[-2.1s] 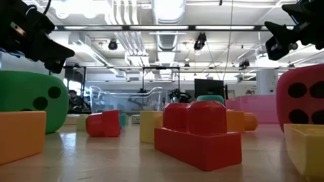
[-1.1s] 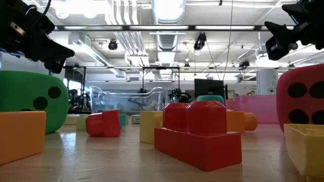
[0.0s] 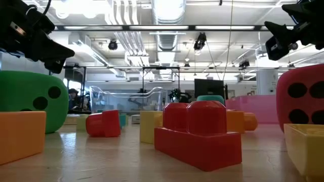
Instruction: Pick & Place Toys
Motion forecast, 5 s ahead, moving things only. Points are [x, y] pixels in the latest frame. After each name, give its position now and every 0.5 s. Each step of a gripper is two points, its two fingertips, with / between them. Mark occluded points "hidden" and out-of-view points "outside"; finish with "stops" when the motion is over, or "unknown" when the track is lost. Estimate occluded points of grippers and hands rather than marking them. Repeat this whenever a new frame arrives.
robot's left gripper: [73, 54]/[73, 54] [73, 54]/[73, 54] [78, 42]/[78, 42] [87, 10]/[87, 10] outside outside stops
robot's right gripper: [281, 9]/[266, 24] outside/[262, 7] outside/[243, 4] [228, 9]/[228, 17] [213, 23]/[217, 33] [199, 27]/[204, 35] [196, 43]/[202, 49] [194, 57]/[200, 60] [196, 65]/[202, 68] [199, 80]/[206, 83] [198, 78]/[205, 81]

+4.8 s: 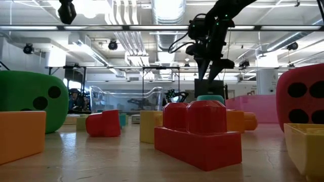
robot's right gripper: [200, 80]/[208, 82] [196, 76]/[204, 80] [201, 78]/[214, 82] [199, 79]/[219, 83] [198, 82]/[219, 85] [198, 84]/[219, 87] [197, 91]/[219, 94] [197, 94]/[219, 97] [196, 101]/[218, 102] [195, 104]/[217, 104] [197, 101]/[214, 102]

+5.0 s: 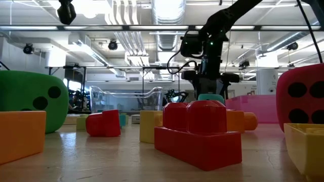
teal foam die: [211, 107] [206, 84] [234, 72] [250, 81] [256, 98] [255, 103] [258, 105] stops
robot's right gripper: [197, 101]/[214, 102] [197, 74]/[213, 78] [222, 61]/[239, 63] [240, 79]/[257, 77] [241, 95]/[259, 94] [241, 97]/[259, 96] [247, 102]/[265, 101] [243, 101]/[266, 100] stops

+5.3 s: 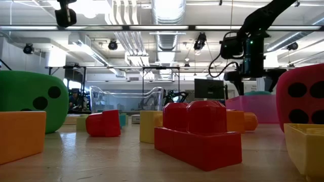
teal foam die: [258, 105] [255, 102] [257, 102] [255, 101] [253, 101] [252, 101] [250, 105] [249, 108] stops
robot's right gripper: [242, 101]/[265, 100] [240, 100]/[263, 100] [240, 99]/[264, 98] [238, 97]/[261, 97] [237, 97]/[260, 97] [237, 97]/[260, 97] [237, 96]/[262, 96] [233, 94]/[258, 96] [232, 78]/[256, 81] [220, 67]/[236, 78] [211, 65]/[225, 78]

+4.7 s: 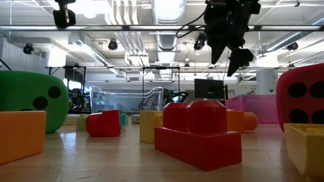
red toy block: hidden hidden hidden hidden hidden hidden hidden [224, 114] [233, 83] [241, 52] hidden
robot's right gripper: [212, 63]/[227, 76] [208, 73]/[224, 84] [204, 90]/[221, 97] [212, 104]/[227, 106] [220, 108]/[229, 109] [222, 120]/[225, 117] [216, 120]/[220, 118] [216, 114]/[217, 113] [212, 86]/[213, 86] [227, 52]/[228, 53] [276, 27]/[277, 27]

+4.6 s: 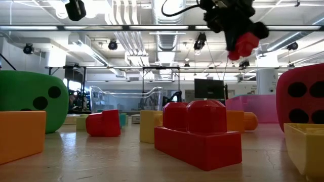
robot's left gripper: outside outside [102, 1]/[102, 1] [102, 2]/[102, 2] [102, 3]/[102, 3] [102, 4]/[102, 4] [102, 5]/[102, 5] [102, 5]/[102, 5] [102, 6]/[102, 6] [102, 6]/[102, 6] outside
robot's right gripper: [234, 49]/[234, 49] [289, 21]/[290, 21] outside outside outside outside outside outside outside outside outside

